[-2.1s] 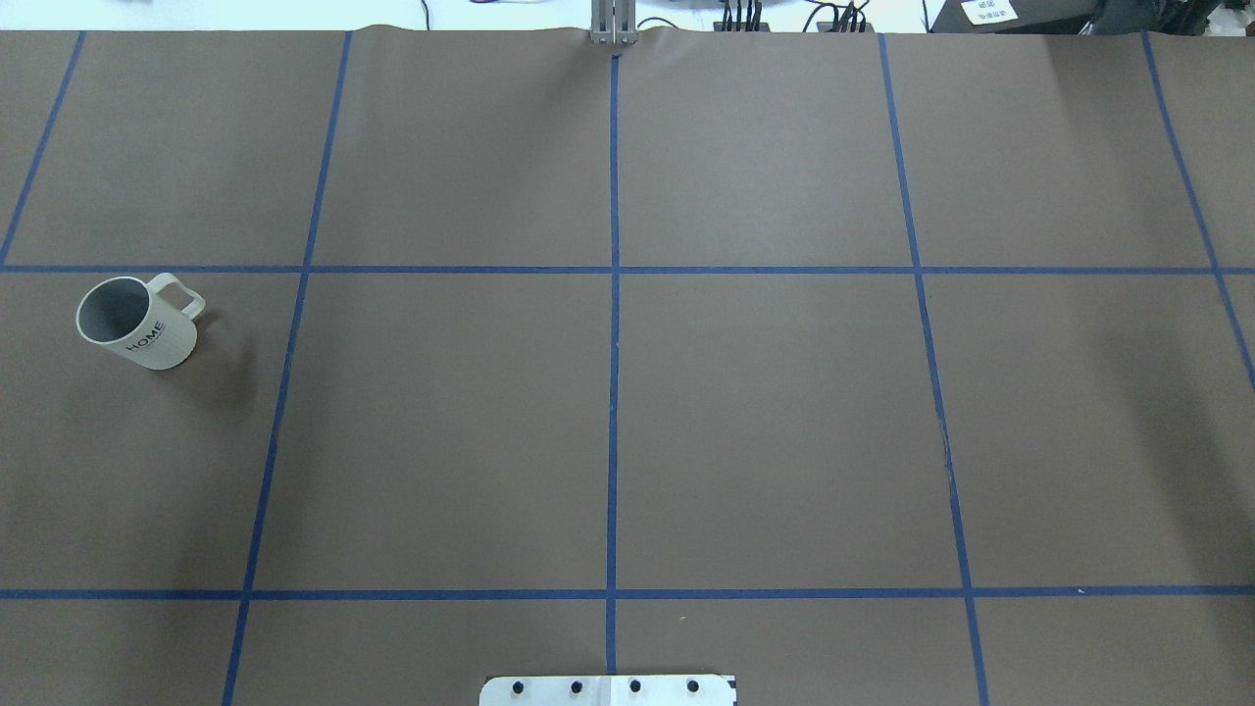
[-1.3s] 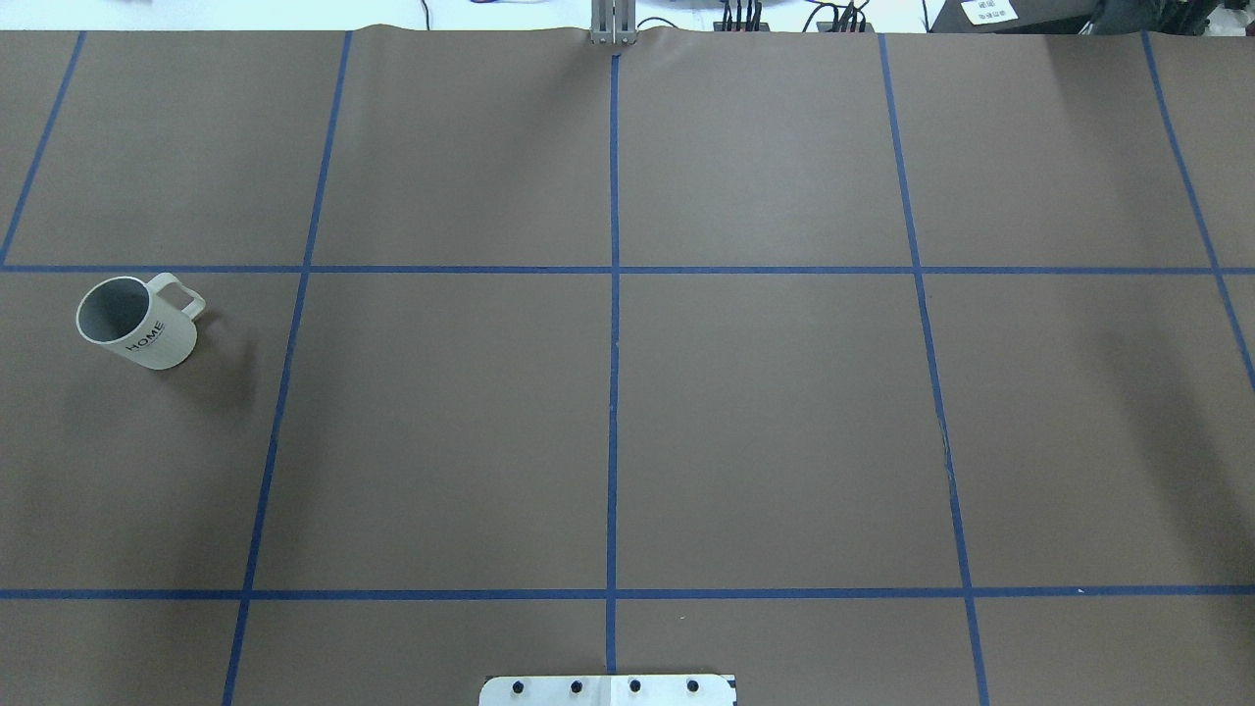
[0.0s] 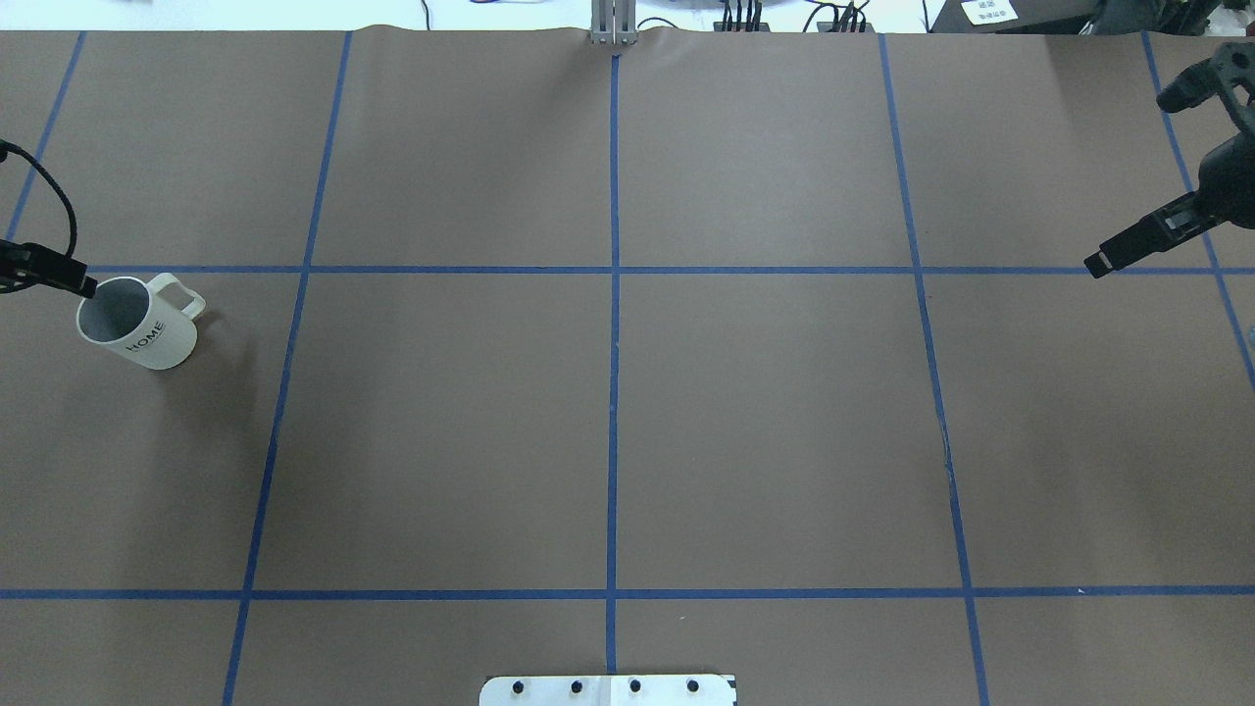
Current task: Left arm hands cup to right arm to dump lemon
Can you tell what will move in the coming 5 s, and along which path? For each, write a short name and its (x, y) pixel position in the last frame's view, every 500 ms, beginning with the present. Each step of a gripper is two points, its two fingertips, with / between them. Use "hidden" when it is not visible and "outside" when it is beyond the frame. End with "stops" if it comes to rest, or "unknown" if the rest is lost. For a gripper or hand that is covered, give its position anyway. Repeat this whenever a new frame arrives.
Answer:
white mug: (141, 322) (141, 322) (142, 322) (149, 314) (190, 267) (298, 153) (408, 115) (489, 100) (546, 129) (608, 183) (639, 210)
robot's left gripper: (27, 279)/(99, 289) (68, 291)/(118, 298) (89, 303)/(121, 307) (105, 301)/(108, 302) (149, 250)/(152, 249) (266, 148)/(268, 146) (378, 123)/(381, 121) (444, 114)/(446, 111) (516, 157)/(518, 155) (572, 213)/(574, 211) (591, 240)/(594, 237)
robot's right gripper: (1090, 272)/(1153, 241) (1086, 272)/(1149, 241) (1086, 272)/(1149, 241) (1075, 262)/(1135, 228) (1009, 198)/(1064, 159) (904, 184)/(954, 128) (787, 178)/(840, 112) (688, 233)/(744, 162) (639, 273)/(698, 199) stops

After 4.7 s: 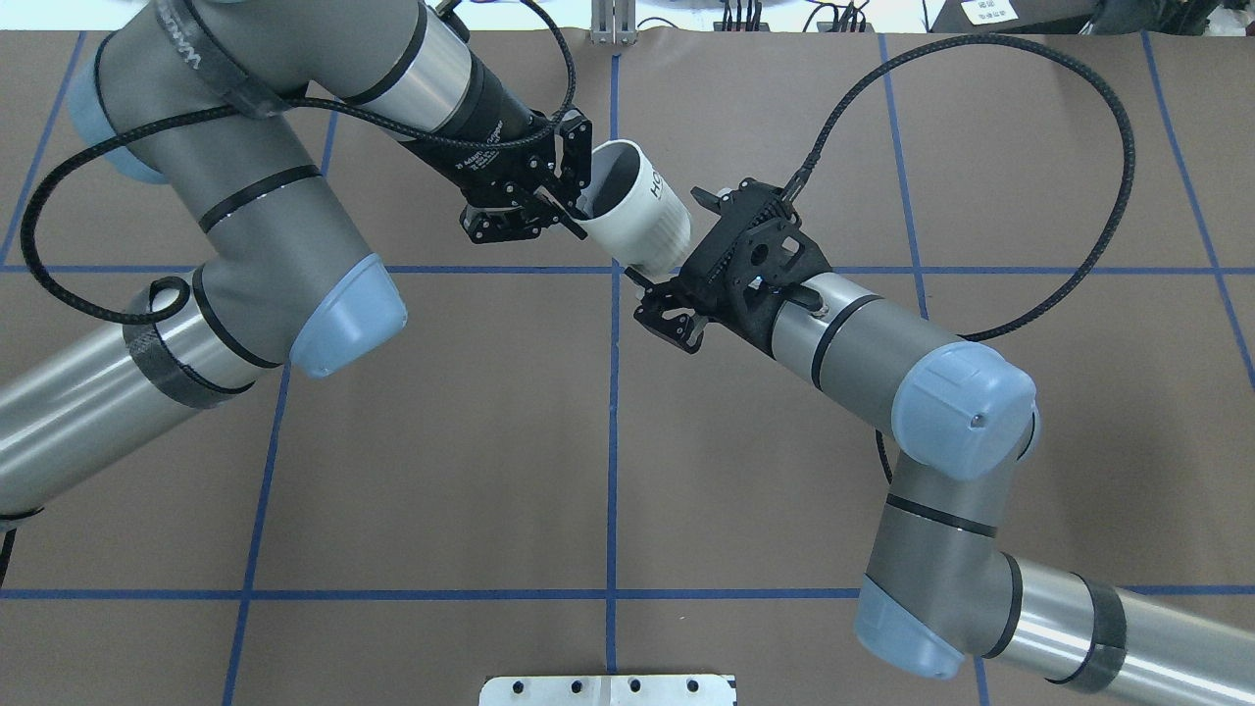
white mug: (635, 206) (644, 212) (660, 216) (665, 216) (682, 220) (724, 208) (869, 167) (1046, 218) (1224, 269) hidden hidden
robot's left gripper: (583, 228)/(586, 225) (598, 248)/(601, 245) (620, 253)/(623, 250) (617, 259)/(631, 245) (533, 258)/(607, 193) (363, 224)/(436, 181) (186, 237)/(256, 234) (95, 236)/(164, 247) stops
robot's right gripper: (632, 272)/(692, 199) (632, 271)/(693, 198) (633, 271)/(694, 198) (636, 266)/(691, 200) (656, 274)/(712, 217) (701, 254)/(762, 212) (837, 226)/(898, 190) (1016, 254)/(1079, 219) (1174, 305)/(1231, 278) outside outside

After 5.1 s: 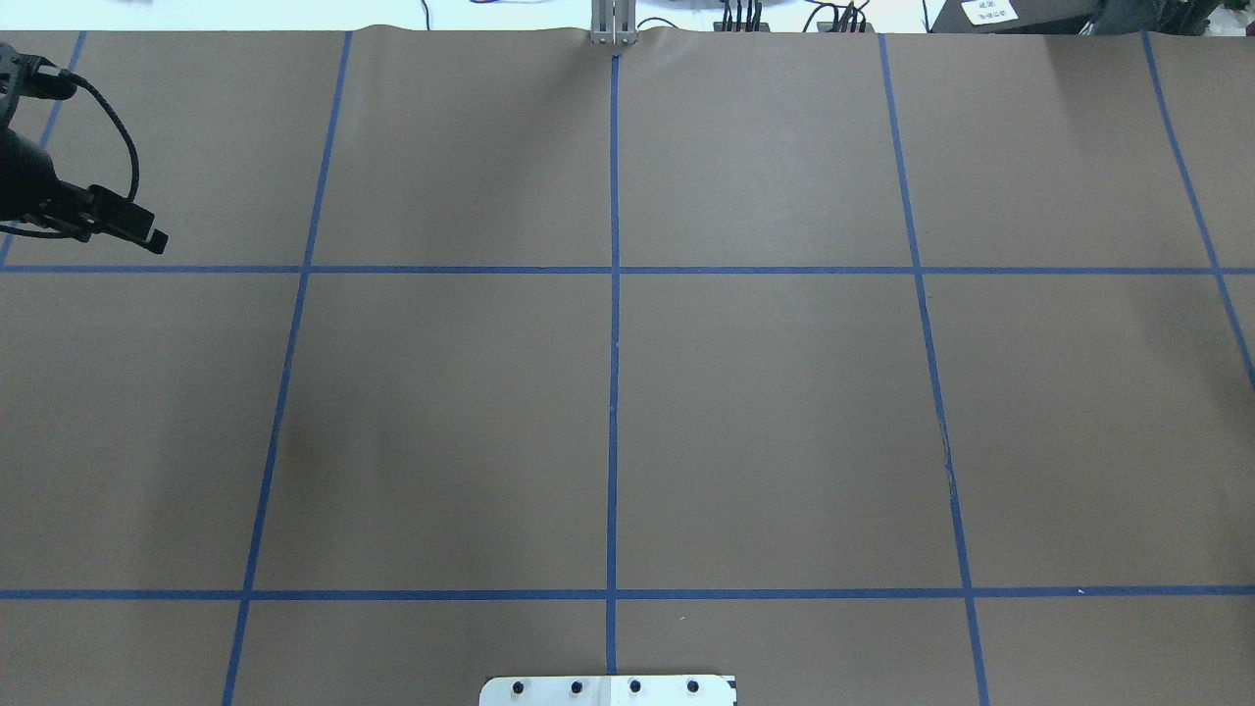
white mug: hidden hidden hidden hidden hidden hidden hidden hidden hidden (1206, 228) (1071, 145)
robot's left gripper: (93, 234)/(162, 246) (93, 233)/(162, 244) (94, 232)/(163, 243) (95, 230)/(163, 242) (95, 229)/(164, 242) (94, 230)/(163, 242) (92, 233)/(162, 245) (88, 239)/(157, 251) (88, 242)/(157, 253) (92, 243)/(161, 253) (130, 228)/(201, 229)
robot's right gripper: outside outside outside outside outside outside outside outside outside (1177, 264)/(1211, 243) (1022, 184)/(1064, 164)

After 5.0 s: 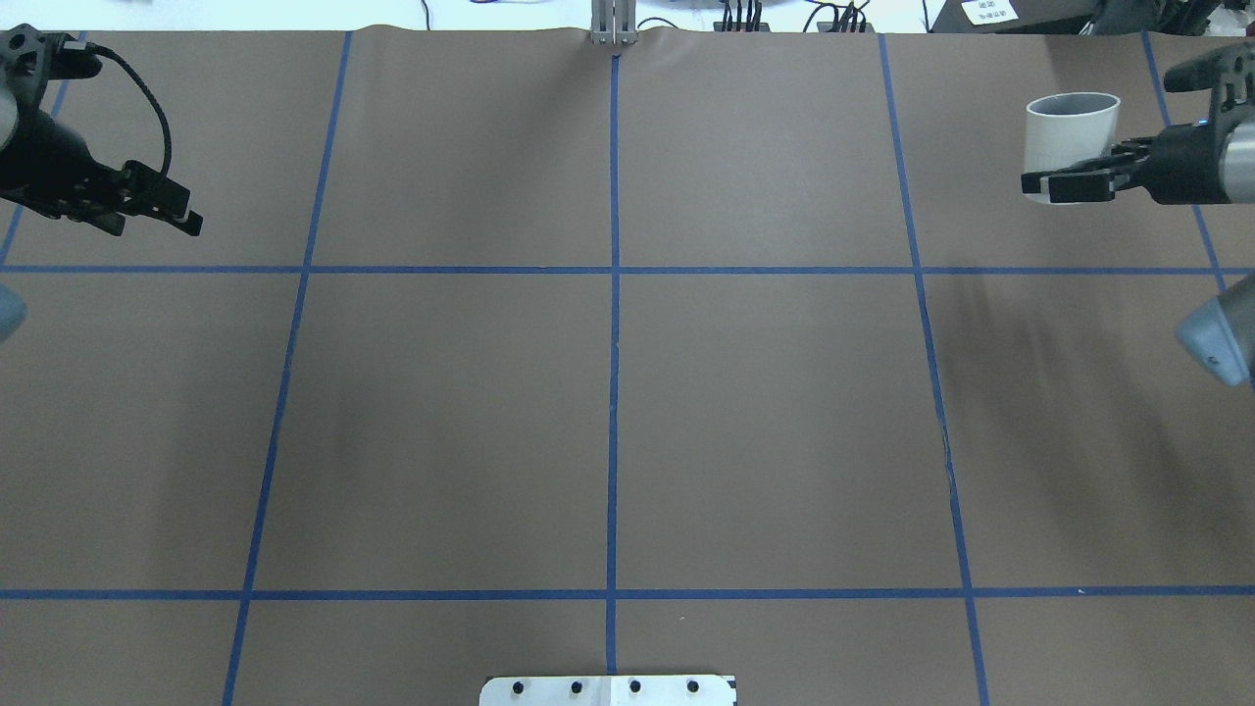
white mug: (1071, 145) (942, 131) (824, 134) (714, 149) (661, 161) (633, 168) (623, 167) (621, 167) (618, 171) stops
robot's left gripper: (130, 228)/(201, 229) (257, 217)/(330, 201) (345, 201)/(417, 166) (422, 183)/(492, 137) (462, 162)/(526, 109) (495, 165)/(555, 112) (546, 183)/(587, 149) (564, 198)/(600, 170) (569, 196)/(599, 172) (570, 196)/(595, 177) (572, 198)/(592, 182)
robot's right gripper: (1022, 184)/(1064, 164) (883, 165)/(932, 141) (792, 186)/(844, 149) (706, 197)/(757, 153) (656, 207)/(709, 166) (625, 217)/(681, 179) (613, 216)/(670, 178) (608, 214)/(665, 176) (605, 219)/(663, 181) stops

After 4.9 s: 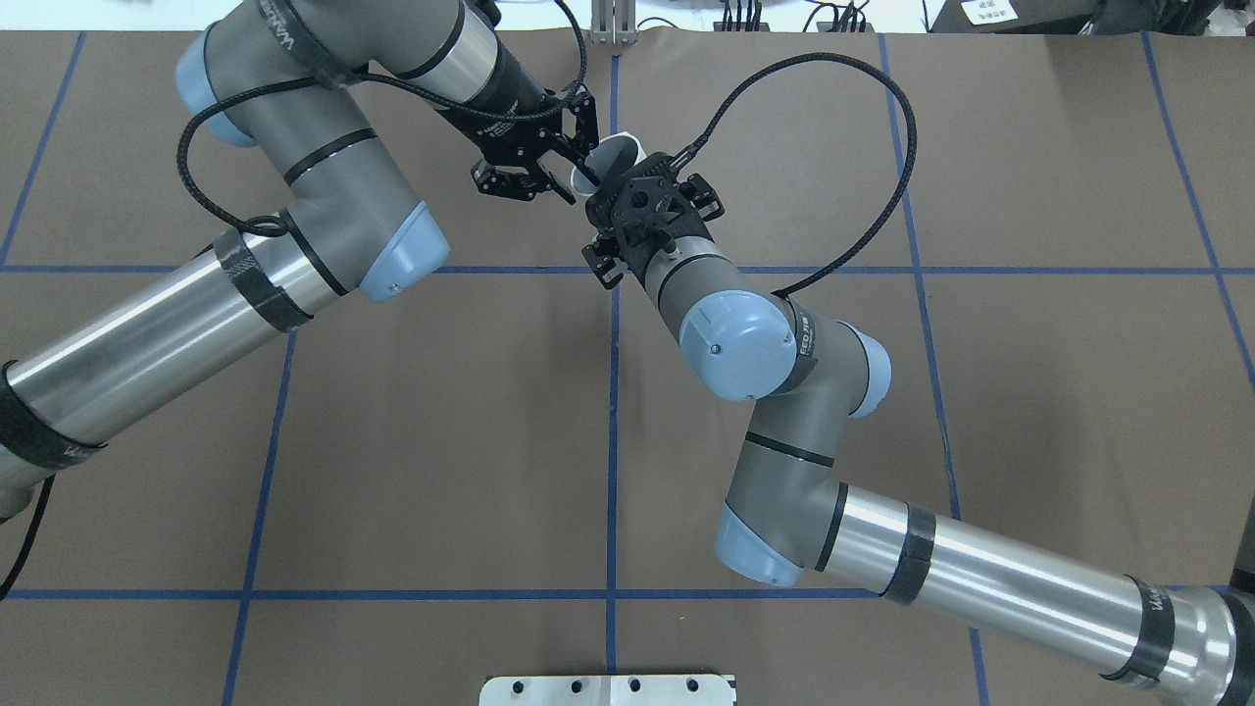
white mug: (616, 178) (619, 178) (623, 180) (625, 181) (625, 184) (627, 186) (624, 189) (609, 197) (544, 189) (464, 188) (290, 229)
robot's left gripper: (571, 197)/(594, 179) (575, 200)/(591, 188) (582, 200)/(588, 196) (585, 200)/(588, 199) (586, 201)/(588, 199) (585, 202)/(588, 200) (582, 203)/(585, 201) (569, 203)/(572, 201) (519, 180)/(521, 179) (413, 191)/(415, 190) (221, 228)/(223, 228)
robot's right gripper: (603, 226)/(660, 187) (604, 226)/(661, 187) (606, 227)/(664, 187) (612, 236)/(676, 192) (607, 240)/(672, 196) (606, 247)/(675, 200) (610, 245)/(685, 194) (683, 227)/(756, 184) (820, 192)/(896, 163) (961, 191)/(1042, 167) (1111, 198)/(1192, 174)

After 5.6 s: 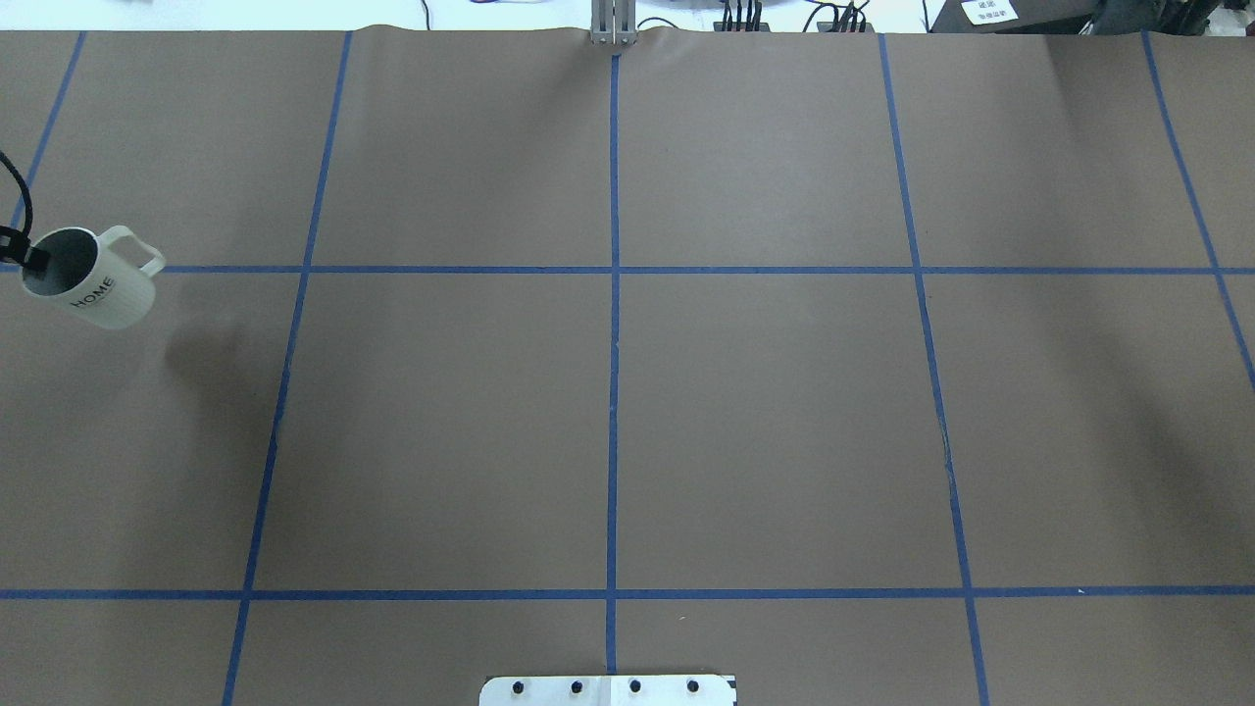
white mug: (92, 277) (66, 289) (72, 299) stops
robot's left gripper: (27, 264)/(29, 265) (8, 272)/(10, 273) (17, 279)/(20, 280) outside/(37, 296) outside outside outside outside outside outside outside

